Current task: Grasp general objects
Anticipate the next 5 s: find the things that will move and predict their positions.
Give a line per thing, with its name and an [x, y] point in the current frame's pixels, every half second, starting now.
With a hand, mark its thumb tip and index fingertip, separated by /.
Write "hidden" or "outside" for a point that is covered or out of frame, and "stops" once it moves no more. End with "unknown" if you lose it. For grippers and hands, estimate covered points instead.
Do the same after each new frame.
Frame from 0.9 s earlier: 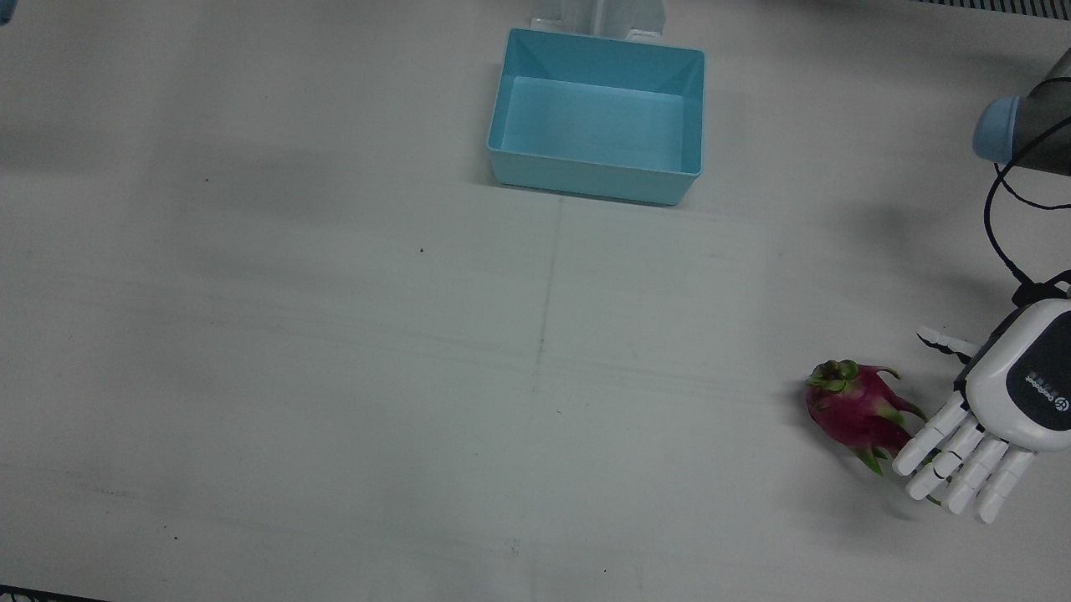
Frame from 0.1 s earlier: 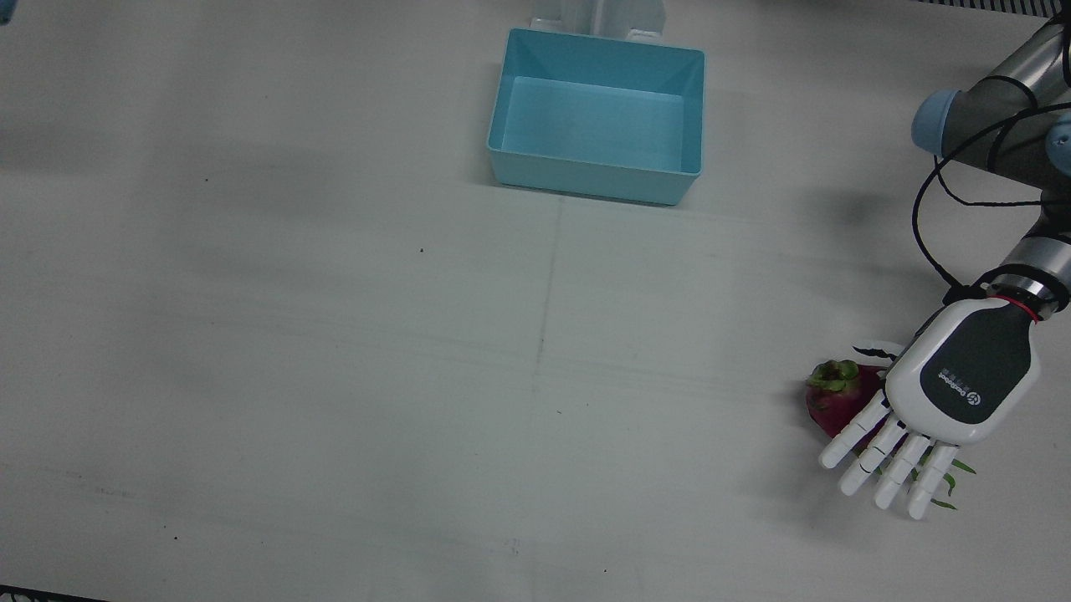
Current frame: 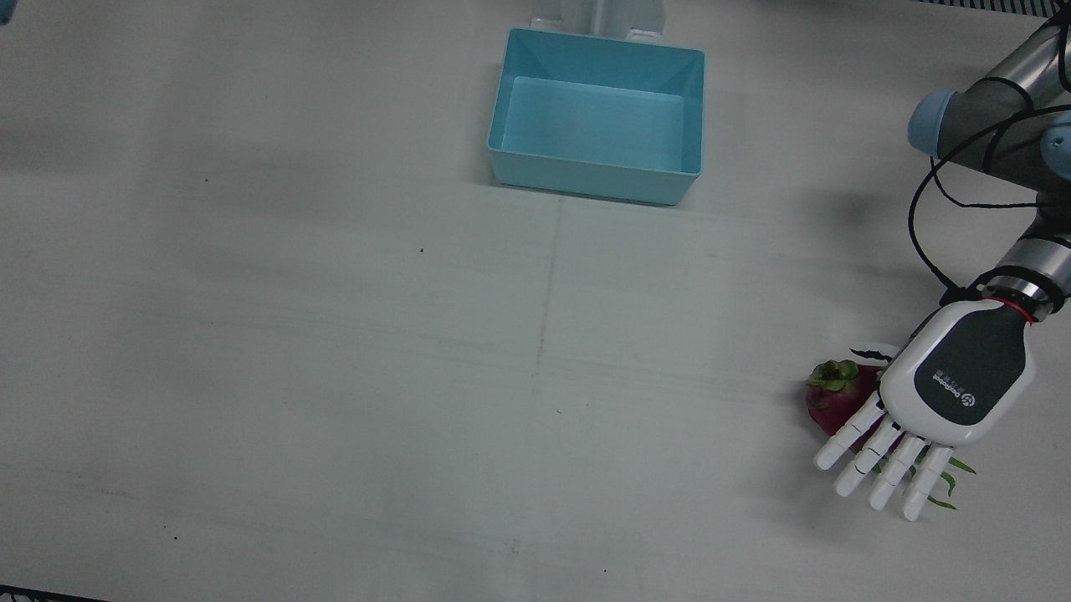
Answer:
pink dragon fruit: [865, 413] [865, 413] [864, 412] [868, 405] [861, 398] [783, 343] [688, 271] [621, 193] [590, 105] [586, 77] [581, 70]
five-fingered robot hand: [852, 348]/[820, 465] [835, 351]/[792, 463] [842, 355]/[793, 460] [828, 348]/[808, 444] [799, 348]/[807, 428] [727, 294]/[722, 366] [646, 215]/[620, 284] [596, 126]/[554, 188] [573, 36]/[520, 89] [577, 13]/[514, 57] [601, 25]/[519, 78]

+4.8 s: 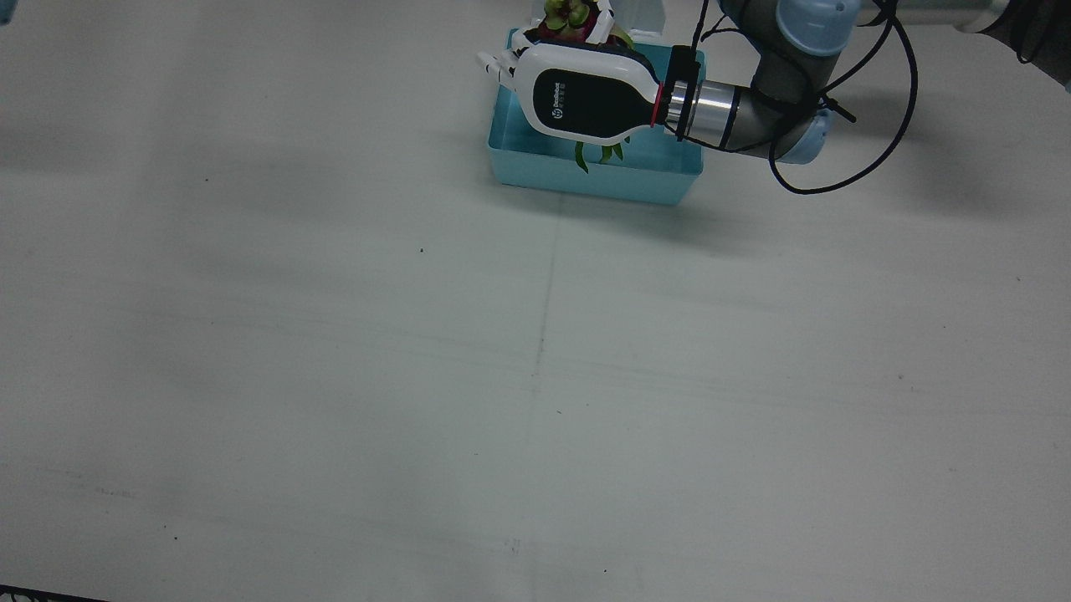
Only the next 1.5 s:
pink dragon fruit: [584, 62] [578, 79] [572, 96] [567, 110]
five-fingered robot hand: [579, 0]/[510, 40] [627, 54]/[529, 123] [674, 108]/[548, 205] [715, 154]/[564, 274]

